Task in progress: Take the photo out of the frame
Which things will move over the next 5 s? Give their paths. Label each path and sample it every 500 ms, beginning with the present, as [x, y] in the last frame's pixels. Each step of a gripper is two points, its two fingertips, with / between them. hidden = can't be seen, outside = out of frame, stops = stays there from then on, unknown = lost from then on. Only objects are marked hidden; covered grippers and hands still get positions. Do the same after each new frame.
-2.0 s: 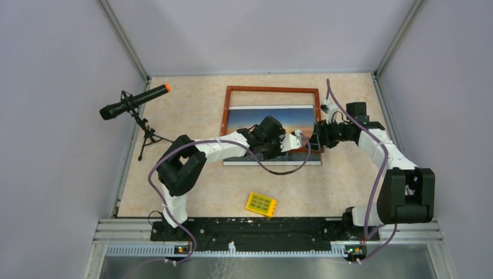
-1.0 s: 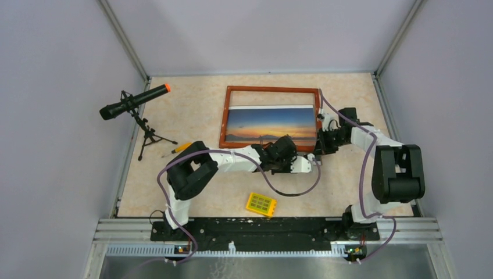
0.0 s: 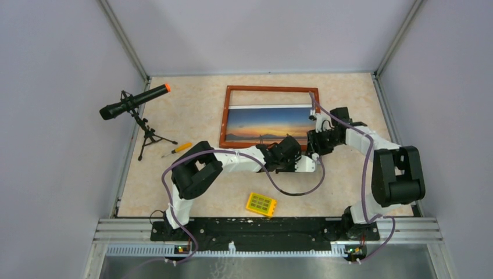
robot's left gripper: [287, 164]/[287, 164] [287, 159]/[287, 159] [286, 156]/[286, 156] [285, 155]/[285, 155] [285, 154]/[285, 154] [286, 153]/[286, 158] [291, 152]/[291, 161] [293, 151]/[294, 158] stops
robot's right gripper: [306, 157]/[312, 155] [310, 154]/[319, 153] [314, 157]/[323, 159] [314, 157]/[319, 160] [313, 155]/[316, 157] [315, 156]/[315, 156] [314, 153]/[314, 153] [315, 148]/[315, 148] [319, 153]/[322, 156] [318, 155]/[321, 157] [316, 156]/[318, 158]

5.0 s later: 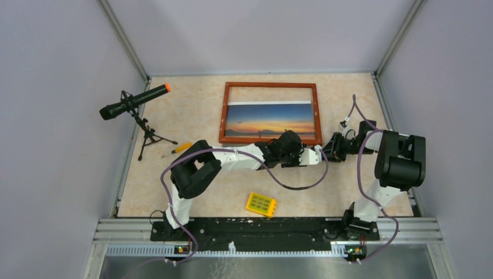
sunset photo: [270, 131] [270, 131] [270, 131] [270, 131] [270, 132] [270, 132] [270, 133] [270, 143] [269, 148] stops
robot's left gripper: [295, 153]/[296, 161] [295, 153]/[296, 161] [296, 152]/[297, 165] [301, 151]/[302, 163] [293, 154]/[294, 160] [279, 157]/[280, 159] [275, 158]/[275, 158] [272, 164]/[272, 164] [265, 144]/[265, 144] [258, 155]/[260, 171] [261, 158]/[263, 175]
robot's right gripper: [316, 156]/[318, 158] [315, 154]/[317, 156] [315, 154]/[315, 154] [315, 149]/[315, 149] [316, 147]/[316, 147] [317, 147]/[317, 147] [316, 149]/[317, 151] [321, 133]/[328, 137] [327, 120]/[338, 124] [318, 149]/[329, 153] [314, 157]/[322, 164]

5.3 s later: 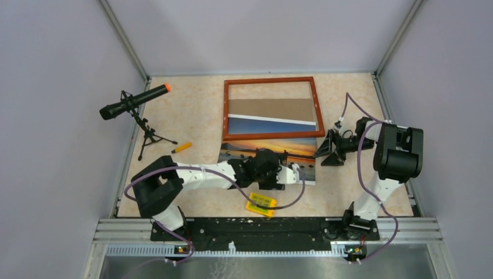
sunset photo: [269, 148] [269, 148] [269, 145] [269, 143] [267, 140] [265, 118] [277, 76] [276, 92] [275, 103] stops
robot's left gripper: [273, 163]/[273, 181] [305, 171]/[304, 192] [288, 159]/[289, 174] [266, 166]/[266, 166] [267, 159]/[267, 159] [257, 104]/[257, 104] [276, 78]/[276, 78] [276, 109]/[276, 109] [275, 116]/[275, 126] [275, 115]/[277, 133] [271, 122]/[273, 132]
robot's right gripper: [314, 156]/[321, 164] [313, 156]/[320, 163] [313, 155]/[320, 163] [313, 155]/[320, 162] [316, 145]/[324, 150] [324, 121]/[333, 125] [330, 117]/[339, 122] stops

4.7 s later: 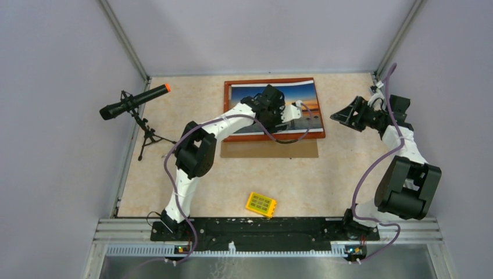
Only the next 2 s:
red-brown wooden picture frame: [273, 109] [273, 109] [270, 114] [264, 120] [262, 122]
sunset photo: [275, 107] [275, 107] [272, 112] [267, 118] [264, 120]
brown backing board: [270, 128] [270, 128] [269, 129] [263, 133] [260, 135]
robot's left gripper: [272, 116]/[274, 132] [268, 126]/[270, 138] [261, 140]/[261, 144] [251, 150]/[251, 154] [246, 132]/[249, 153]

